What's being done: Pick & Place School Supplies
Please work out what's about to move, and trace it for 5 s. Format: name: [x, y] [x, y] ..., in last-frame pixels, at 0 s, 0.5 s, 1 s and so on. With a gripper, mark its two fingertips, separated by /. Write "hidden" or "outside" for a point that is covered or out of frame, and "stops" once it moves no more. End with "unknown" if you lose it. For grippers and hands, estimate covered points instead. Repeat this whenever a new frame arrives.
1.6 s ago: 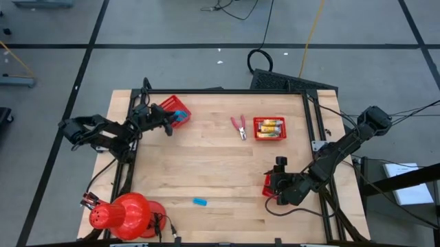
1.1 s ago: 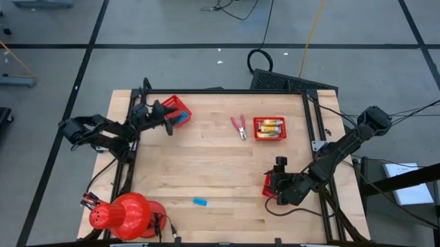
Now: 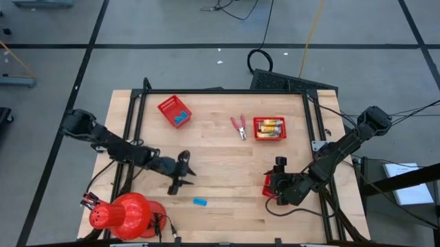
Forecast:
blue eraser: [200, 202] [200, 201] [201, 199] [201, 198] [196, 178] [192, 158] [188, 142] [184, 127] [180, 113] hidden hidden
robot's left gripper: [196, 175]/[194, 183] [201, 199]/[198, 207] [203, 198]/[200, 206] [200, 195]/[200, 199] [202, 185]/[202, 186] [195, 159]/[195, 160] [193, 138]/[193, 140] [185, 118]/[186, 119] [182, 113]/[182, 114] [184, 108]/[188, 113] [193, 113]/[196, 122]

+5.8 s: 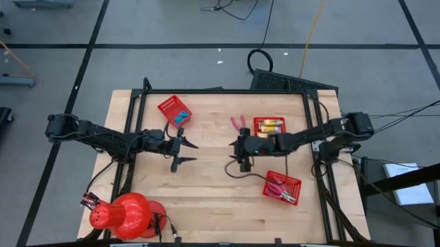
pink-handled pliers: [240, 127] hidden hidden hidden hidden hidden hidden [221, 146] [226, 158] [244, 175] [263, 182]
robot's right gripper: [229, 155]/[229, 145] [231, 134]/[233, 125] [232, 130]/[234, 122] [232, 127]/[234, 119] [232, 124]/[235, 116] [232, 127]/[235, 120] [228, 133]/[229, 132] [221, 142]/[221, 141] [217, 162]/[217, 161] [239, 179]/[239, 177] [257, 187]/[257, 186]

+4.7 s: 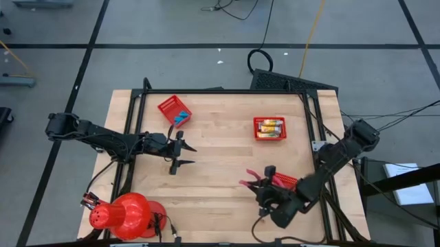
pink-handled pliers: [254, 181] [268, 183] [277, 185] [280, 185] stops
robot's left gripper: [197, 151]/[195, 162] [197, 151]/[195, 162] [197, 151]/[195, 161] [197, 151]/[195, 162] [197, 151]/[195, 161] [197, 150]/[195, 161] [198, 145]/[198, 155] [192, 155]/[189, 165] [169, 156]/[164, 167] [162, 159]/[156, 170] [165, 160]/[160, 171]
robot's right gripper: [247, 184]/[247, 183] [262, 186]/[262, 185] [274, 189]/[274, 187] [276, 187]/[276, 186] [275, 190]/[276, 188] [275, 193]/[277, 184] [271, 189]/[272, 180] [270, 199]/[267, 188] [294, 192]/[290, 181] [306, 202]/[299, 192] [325, 212]/[315, 205]

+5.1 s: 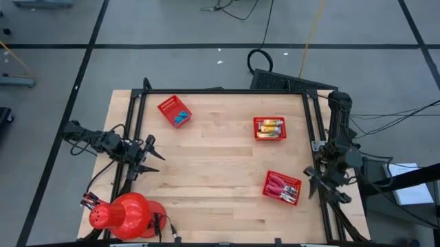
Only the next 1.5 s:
robot's left gripper: [166, 161]/[160, 172] [169, 149]/[166, 160] [170, 139]/[169, 150] [170, 139]/[168, 149]
robot's right gripper: [319, 209]/[310, 202] [286, 178]/[283, 168] [275, 159]/[275, 150] [274, 156]/[273, 147]

